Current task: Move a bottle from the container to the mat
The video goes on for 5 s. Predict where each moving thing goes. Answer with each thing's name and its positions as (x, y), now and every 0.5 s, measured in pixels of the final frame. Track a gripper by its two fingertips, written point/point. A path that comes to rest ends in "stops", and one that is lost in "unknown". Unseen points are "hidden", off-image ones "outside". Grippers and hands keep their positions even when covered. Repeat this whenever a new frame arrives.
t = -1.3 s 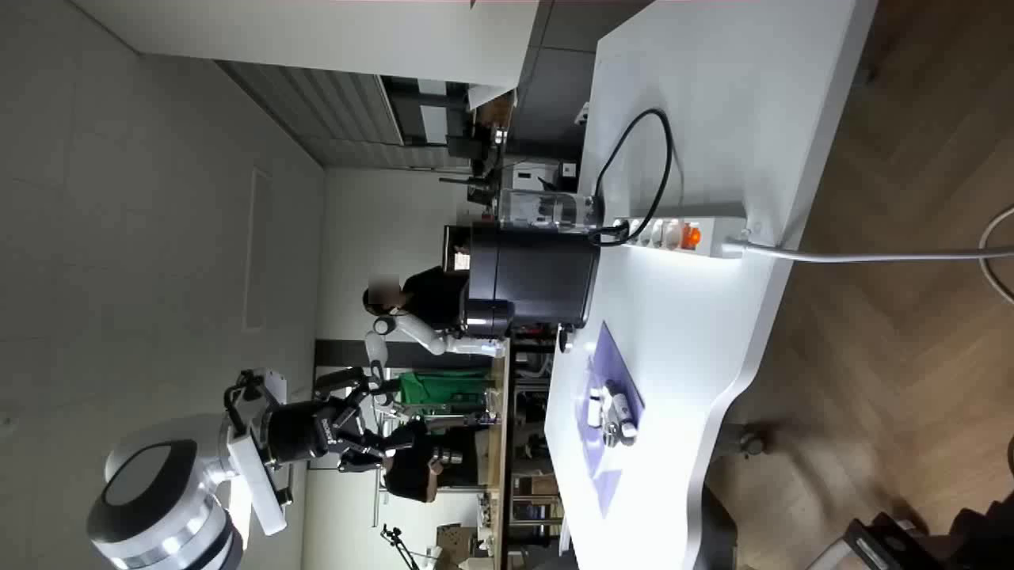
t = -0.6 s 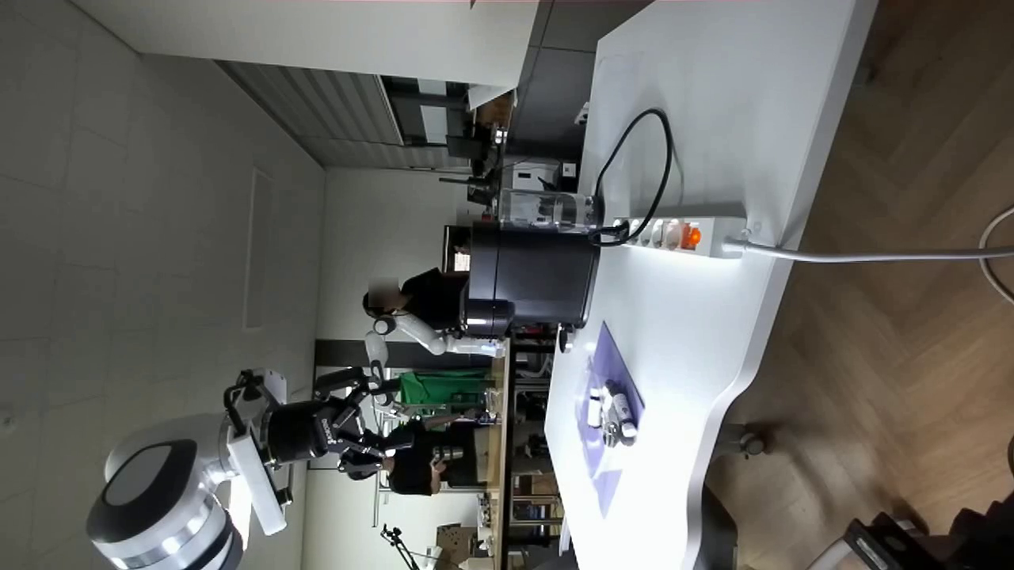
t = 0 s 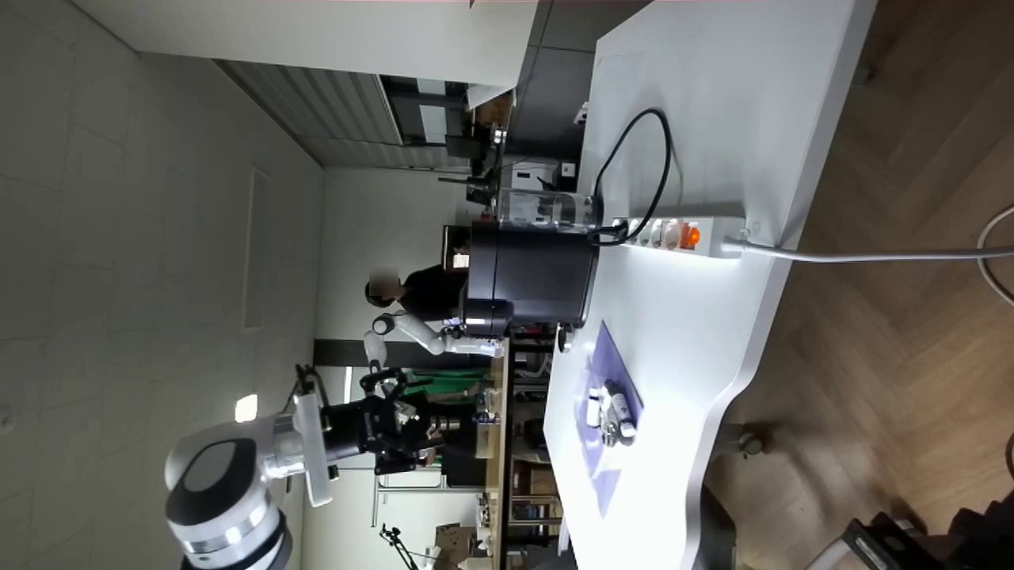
gripper: (435, 381)/(444, 436) (483, 395)/(487, 445) (494, 400)/(497, 447) (494, 400)/(497, 447) (506, 413)/(512, 455) (549, 421)/(556, 454) (567, 405)/(577, 431) (567, 396)/(576, 422) (568, 397)/(579, 422) (576, 394)/(588, 420) (578, 396)/(590, 421)

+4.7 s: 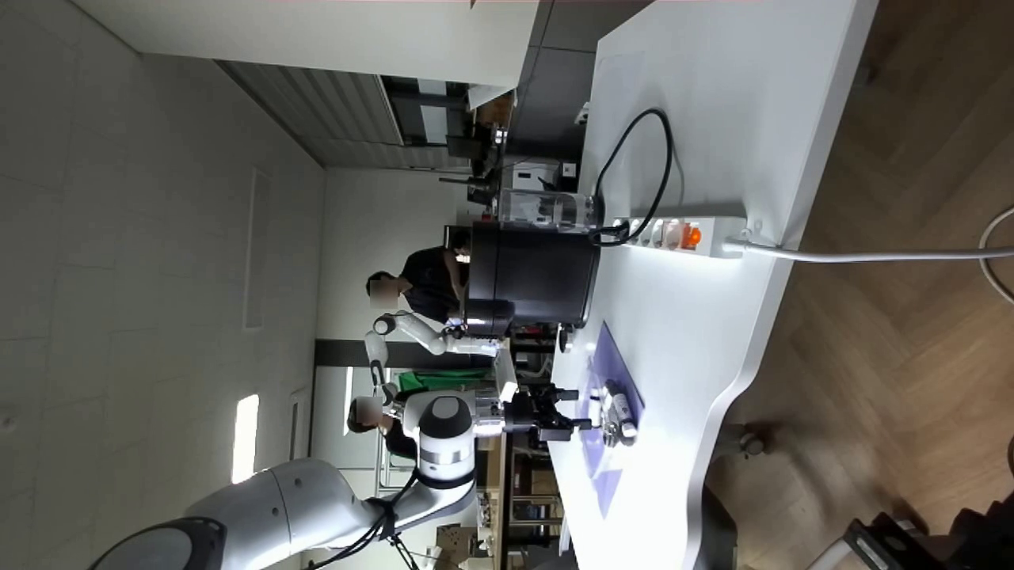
small white bottle: (594, 409) (594, 409) (594, 409) (594, 411) (596, 415) (562, 401) (565, 379) (571, 356) (578, 341) (590, 349) (593, 352)
gripper: (577, 396)/(590, 421) (579, 397)/(591, 423) (592, 410)/(604, 436) (596, 414)/(604, 429) (595, 419)/(599, 427) (564, 411)/(567, 417) (552, 369)/(557, 374) (556, 340)/(563, 345) (575, 341)/(583, 346) (586, 350)/(593, 356) (584, 354)/(594, 366)

